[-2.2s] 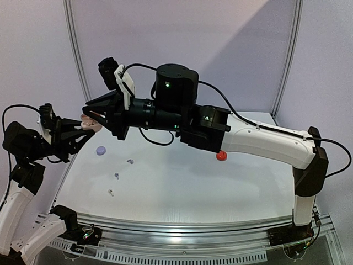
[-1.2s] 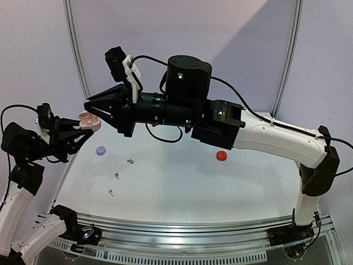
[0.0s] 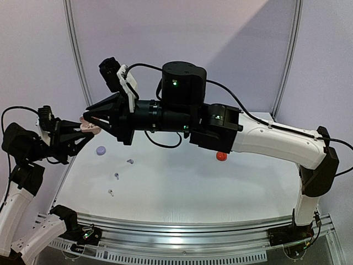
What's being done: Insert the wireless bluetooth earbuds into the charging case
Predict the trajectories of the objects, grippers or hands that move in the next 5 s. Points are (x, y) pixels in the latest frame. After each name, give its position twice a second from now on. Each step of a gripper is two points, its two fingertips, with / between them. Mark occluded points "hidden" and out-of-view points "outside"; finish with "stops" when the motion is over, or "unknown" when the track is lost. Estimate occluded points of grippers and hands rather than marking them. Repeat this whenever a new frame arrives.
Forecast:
pink charging case: (90, 125) (92, 125) (92, 126) (92, 127) (93, 128) (94, 128) (94, 128) (95, 128) (97, 126) (99, 123) (87, 117)
robot's left gripper: (92, 126)/(92, 132) (94, 127)/(94, 133) (95, 128)/(94, 134) (95, 129)/(95, 135) (95, 130)/(95, 136) (96, 131)/(96, 137) (96, 131)/(96, 137) (96, 131)/(96, 137) (96, 129)/(96, 135) (101, 127)/(101, 131) (90, 123)/(91, 125)
robot's right gripper: (85, 116)/(87, 112) (86, 120)/(88, 116) (86, 120)/(88, 116) (87, 123)/(89, 119) (88, 127)/(90, 123) (92, 125)/(94, 121) (94, 126)/(95, 123) (95, 126)/(98, 122) (95, 127)/(100, 120) (96, 117)/(105, 106) (109, 95)/(123, 91)

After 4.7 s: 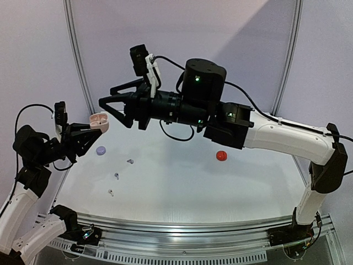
pink charging case: (99, 123) (82, 115) stops
pink earbud: (111, 193) (111, 193) hidden hidden hidden hidden hidden hidden hidden (169, 197) hidden
robot's left gripper: (100, 127)/(100, 130) (81, 119)/(83, 120) (76, 119)/(79, 120) (78, 120)/(81, 121) stops
robot's right gripper: (101, 102)/(112, 91) (106, 124)/(120, 121) (97, 181)/(110, 174) (107, 192)/(118, 184) (111, 192)/(117, 186) (118, 191)/(119, 190) (136, 195)/(136, 195) (171, 199)/(172, 199) (171, 204)/(179, 202) (153, 187)/(171, 177) (159, 199)/(172, 189)

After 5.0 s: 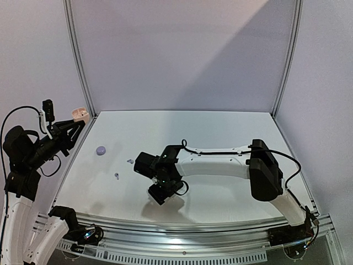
pink charging case: (81, 116) (81, 116) (81, 116) (84, 119) (94, 129) stops
robot's left gripper: (81, 120)/(83, 122) (81, 120)/(83, 122) (81, 120)/(83, 122) (84, 123)/(86, 125) (94, 132)/(95, 136) (97, 133)/(98, 138) (96, 130)/(97, 135) (96, 130)/(98, 135) stops
robot's right gripper: (160, 199)/(172, 189) (163, 199)/(170, 193) (165, 197)/(169, 194) (163, 192)/(166, 190) (127, 110)/(131, 109) (86, 113)/(89, 110) (82, 119)/(85, 116) (88, 123)/(91, 120) (88, 126)/(91, 123) (88, 128)/(92, 124) (86, 131)/(93, 124)

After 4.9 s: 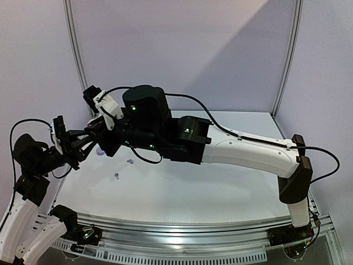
pink charging case: (96, 129) (96, 130) (99, 135) (104, 151) (106, 162) (105, 155) (104, 149) (103, 146) (111, 144) (183, 153) (193, 165)
robot's left gripper: (97, 132)/(99, 137) (98, 133)/(99, 138) (100, 136)/(101, 140) (105, 154)/(106, 160) (105, 160)/(106, 166) (108, 161)/(109, 166) (106, 150)/(105, 154) (104, 148)/(102, 152) (106, 138)/(103, 157) (92, 132)/(105, 140) (86, 135)/(101, 137)
robot's right gripper: (87, 130)/(93, 124) (84, 133)/(94, 122) (81, 133)/(94, 119) (98, 107)/(111, 101) (101, 153)/(105, 150) (107, 151)/(118, 144) (104, 143)/(114, 131) (104, 150)/(106, 148) (109, 147)/(111, 144) (186, 155)/(188, 156) (193, 163)/(196, 165)

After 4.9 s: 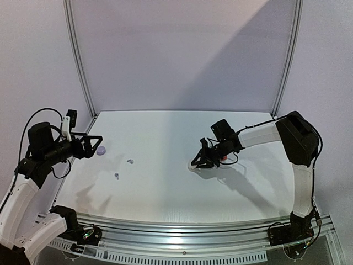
purple charging case: (101, 151) (101, 151) (101, 151) (101, 151) (101, 151) (102, 151) (108, 130) (120, 125) (126, 129) (127, 130) (131, 137)
robot's left gripper: (86, 135)/(102, 138) (86, 139)/(101, 138) (94, 132)/(100, 141) (97, 140)/(97, 151) (101, 148)/(99, 157) (101, 149)/(100, 155) (108, 122)/(107, 132) (122, 122)/(119, 135) (128, 128)/(128, 143) (127, 124)/(130, 138) (128, 122)/(131, 146)
robot's right gripper: (193, 164)/(196, 166) (191, 158)/(203, 164) (189, 141)/(207, 146) (179, 136)/(198, 139) (177, 137)/(196, 138) (177, 138)/(197, 139) (184, 107)/(204, 109) (149, 89)/(165, 91) (121, 127)/(134, 127) (126, 132)/(132, 132) (125, 136)/(128, 136)

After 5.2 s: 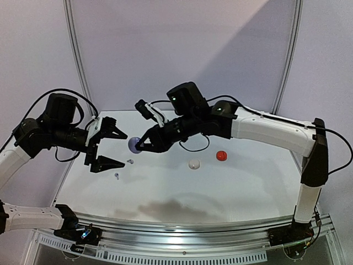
purple charging case: (136, 145) (137, 147) (134, 147) (131, 141) (115, 108) (105, 96) (104, 96) (128, 105) (167, 110) (175, 116) (177, 115)
robot's left gripper: (126, 137)/(124, 164) (131, 144)/(127, 162) (132, 145)/(128, 156) (131, 145)/(130, 150) (112, 110)/(111, 114) (104, 98)/(103, 101) (104, 98)/(102, 101) (114, 103)/(116, 120) (121, 145)/(124, 154) (127, 153)/(128, 160) (129, 160)/(129, 163)
robot's right gripper: (137, 148)/(139, 146) (139, 153)/(140, 148) (138, 151)/(138, 145) (134, 155)/(138, 136) (132, 116)/(139, 102) (109, 104)/(114, 98) (107, 99)/(109, 97) (127, 106)/(129, 105) (170, 111)/(173, 110) (177, 118)/(180, 117) (178, 118)/(180, 117)

